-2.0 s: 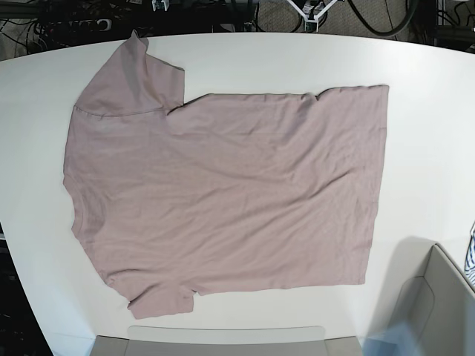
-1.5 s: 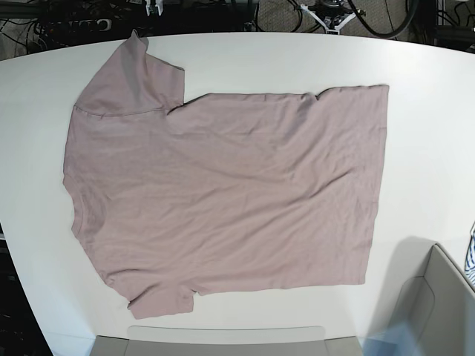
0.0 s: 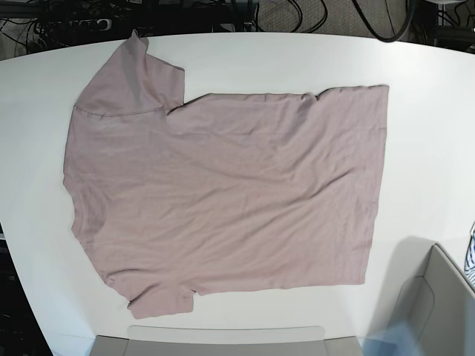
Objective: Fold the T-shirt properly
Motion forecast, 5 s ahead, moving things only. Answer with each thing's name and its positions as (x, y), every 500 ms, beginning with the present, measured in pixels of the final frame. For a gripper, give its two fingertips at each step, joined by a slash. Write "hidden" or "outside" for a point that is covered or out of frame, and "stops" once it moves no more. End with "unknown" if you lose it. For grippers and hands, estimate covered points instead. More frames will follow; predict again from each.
dusty pink T-shirt: (220, 188) (220, 188) (220, 188) (220, 188) (220, 188) (220, 188) (220, 188) (220, 188) (220, 188) (221, 183) (226, 170)
robot's left gripper: outside outside (405, 78)/(404, 78) (389, 104)/(379, 103) (386, 99)/(375, 98) (386, 100)/(375, 99) (373, 111)/(358, 112) (392, 89)/(380, 94) (374, 95)/(362, 97) (379, 87)/(378, 87) (393, 87)/(392, 87)
robot's right gripper: outside outside (94, 93)/(94, 93) (107, 93)/(97, 93) (109, 73)/(101, 69) (110, 77)/(105, 73) (135, 75)/(130, 72) (131, 76)/(126, 73) (130, 77)/(125, 73) (112, 71)/(111, 71) (78, 87)/(77, 87)

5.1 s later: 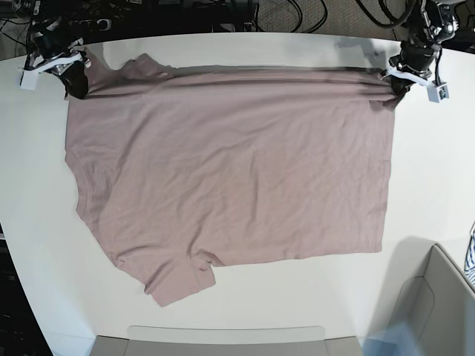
dusty pink T-shirt: (226, 168) (227, 187) (229, 197) (230, 200) (230, 200) (230, 200) (229, 195) (226, 145) (227, 136) (227, 133) (236, 129)
robot's left gripper: (393, 90)/(392, 90) (391, 131)/(390, 131) (392, 159)/(391, 159) (384, 171)/(383, 172) (401, 181)/(393, 185) (362, 178)/(362, 178) (355, 129)/(355, 129) (365, 82)/(365, 82) (364, 80)/(363, 80) (374, 120)/(374, 120) (373, 121)/(373, 121)
robot's right gripper: (80, 96)/(79, 96) (77, 138)/(76, 138) (105, 181)/(105, 181) (112, 197)/(111, 197) (108, 207)/(89, 205) (101, 189)/(97, 189) (110, 151)/(109, 151) (77, 104)/(77, 104) (72, 119)/(72, 119) (86, 194)/(86, 194) (112, 147)/(111, 147)

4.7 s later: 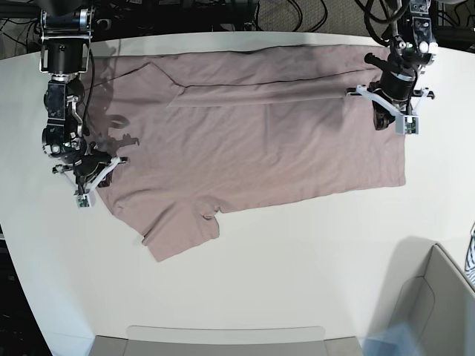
dusty pink T-shirt: (227, 133) (241, 126) (241, 126) (244, 125) (245, 125) (244, 125) (244, 125) (244, 126) (241, 124) (241, 114) (238, 102)
robot's left gripper: (372, 120)/(372, 120) (374, 126)/(373, 126) (369, 124)/(369, 124) (370, 125)/(369, 125) (373, 155)/(371, 155) (398, 178)/(386, 178) (394, 171)/(382, 170) (391, 178)/(390, 178) (407, 176)/(406, 176) (409, 157)/(409, 157) (417, 133)/(416, 133)
robot's right gripper: (104, 184)/(104, 184) (111, 136)/(111, 136) (117, 229)/(99, 231) (129, 215)/(113, 216) (157, 212)/(142, 213) (150, 209)/(135, 210) (150, 209)/(135, 210) (147, 214)/(147, 214) (129, 221)/(129, 221) (108, 200)/(108, 201) (98, 161)/(98, 161)

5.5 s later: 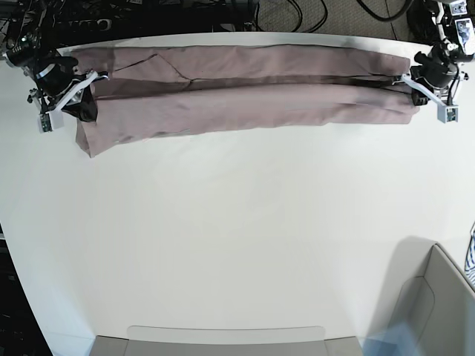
dusty pink T-shirt: (234, 90) (233, 90) (233, 90) (234, 93) (251, 97) (261, 100) (255, 100) (236, 100) (228, 100) stops
robot's left gripper: (412, 100)/(411, 100) (409, 93)/(399, 93) (411, 89)/(401, 88) (387, 85)/(377, 83) (406, 100)/(404, 100) (424, 115)/(422, 115) (376, 102)/(374, 102) (285, 90)/(284, 89) (250, 93)/(248, 92) (236, 97)/(236, 97) (292, 136)/(291, 136)
robot's right gripper: (92, 121)/(91, 121) (100, 104)/(90, 105) (108, 107)/(92, 109) (104, 106)/(88, 109) (107, 109)/(91, 112) (111, 107)/(96, 110) (117, 105)/(101, 108) (117, 105)/(101, 108) (117, 105)/(101, 107) (126, 102)/(110, 106) (124, 105)/(108, 108)

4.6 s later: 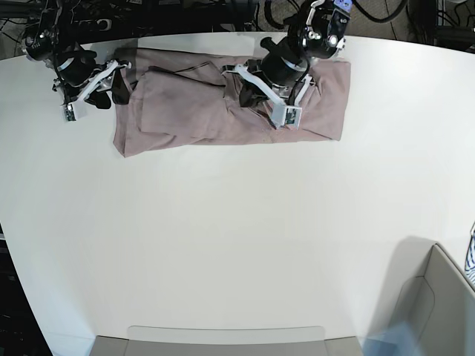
dusty pink T-shirt: (226, 100) (226, 100) (226, 100) (226, 100) (226, 100) (226, 100) (231, 99) (199, 124) (163, 152) (193, 152) (212, 151)
robot's left gripper: (236, 98)/(236, 98) (308, 129)/(308, 129) (248, 93)/(248, 93) (232, 98)/(232, 98) (232, 97)/(232, 97) (232, 98)/(232, 98) (233, 97)/(233, 97) (242, 92)/(242, 92) (294, 102)/(294, 102) (312, 102)/(312, 102) (312, 102)/(312, 102)
robot's right gripper: (124, 103)/(109, 106) (124, 105)/(108, 108) (118, 113)/(104, 112) (116, 105)/(105, 104) (138, 108)/(127, 108) (111, 113)/(100, 112) (160, 111)/(149, 113) (125, 147)/(123, 147) (100, 184)/(97, 185) (187, 180)/(185, 181) (247, 158)/(229, 172)

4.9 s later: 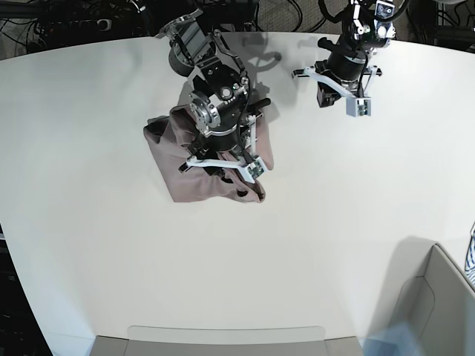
dusty pink T-shirt: (212, 152) (213, 148) (215, 145) (220, 149) (239, 167) (276, 176) (318, 183) (360, 189) (369, 191) stops
robot's left gripper: (312, 102)/(312, 102) (312, 102)/(312, 102) (218, 99)/(217, 99) (243, 118)/(243, 118) (284, 168)/(284, 168) (231, 162)/(231, 162) (340, 189)/(340, 189) (350, 163)/(350, 162) (372, 42)/(372, 42) outside (340, 1)/(340, 1)
robot's right gripper: (229, 163)/(215, 172) (285, 162)/(265, 178) (148, 184)/(148, 184) (171, 124)/(171, 124) (163, 128)/(163, 128) (128, 111)/(128, 111) (130, 105)/(130, 105) (147, 67)/(147, 67) outside outside outside

